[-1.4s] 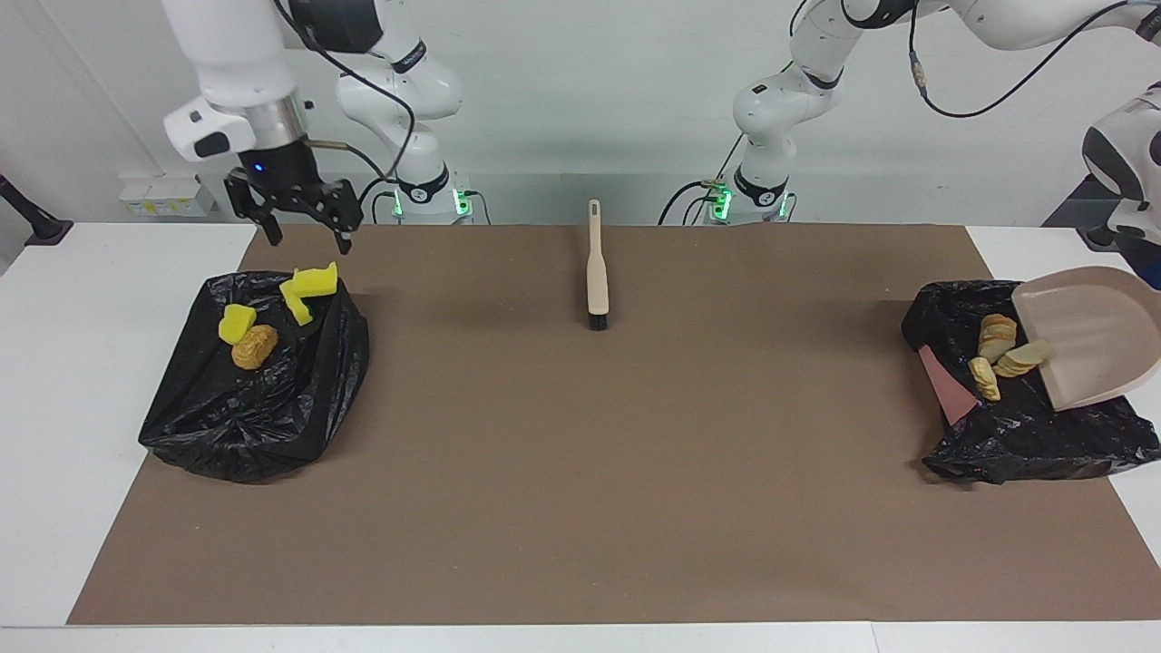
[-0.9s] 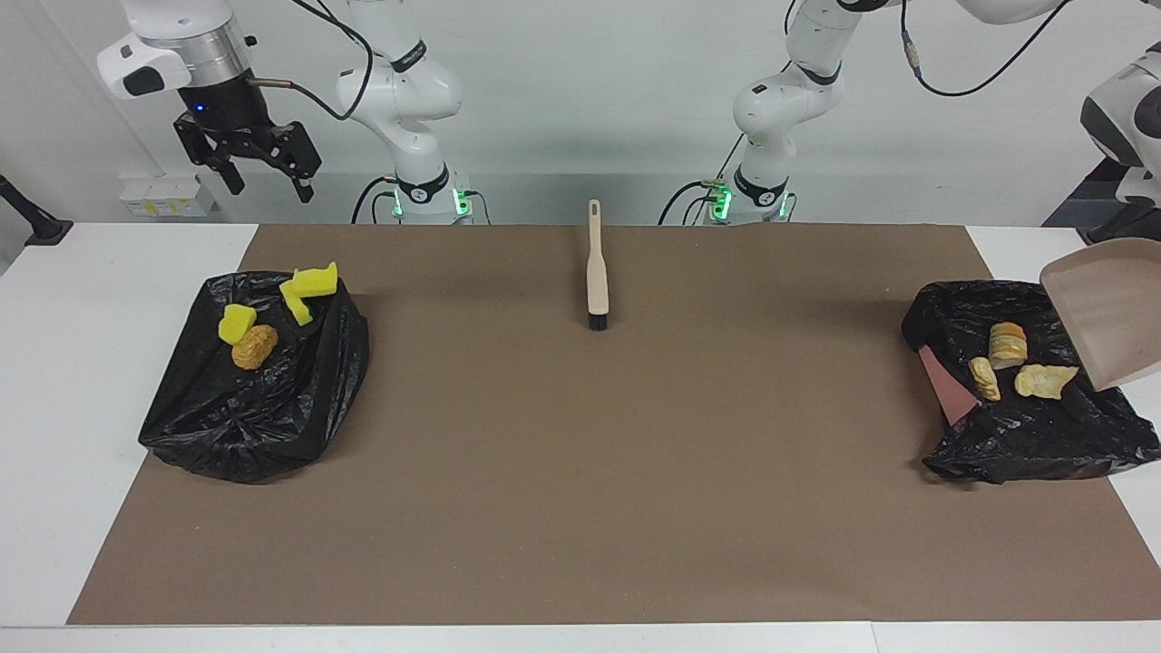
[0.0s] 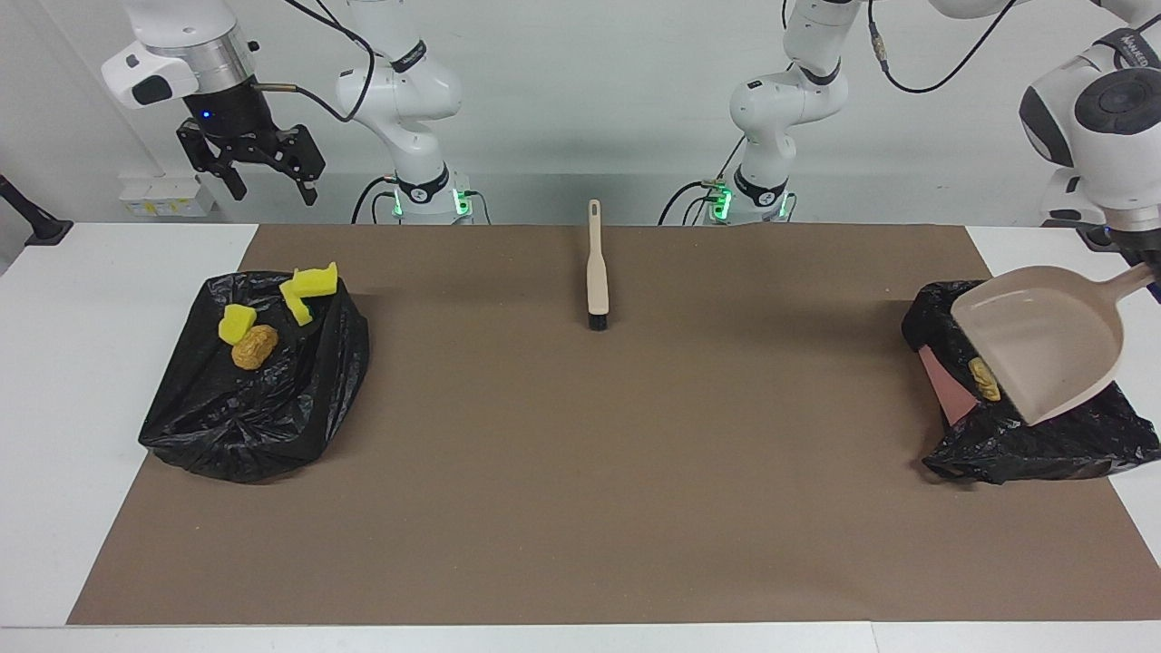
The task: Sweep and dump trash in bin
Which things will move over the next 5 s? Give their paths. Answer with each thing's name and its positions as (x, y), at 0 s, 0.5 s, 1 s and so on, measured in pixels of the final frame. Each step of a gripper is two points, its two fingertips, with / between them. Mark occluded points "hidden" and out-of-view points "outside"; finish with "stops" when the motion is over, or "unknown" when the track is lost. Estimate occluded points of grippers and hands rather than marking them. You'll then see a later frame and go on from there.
beige dustpan: (1045, 339) (961, 361) (880, 374) (788, 381) (708, 399) (640, 431) (626, 434) stops
robot's left gripper: (1152, 263)/outside (1041, 281)/(1060, 293) (934, 291)/(954, 301) (811, 290)/(830, 296) (705, 318)/(723, 321) (640, 353)/(657, 355) (617, 359)/(647, 360) (688, 367)/(742, 364) (796, 352)/(854, 353) (862, 306)/(923, 309) (871, 274)/(934, 276)

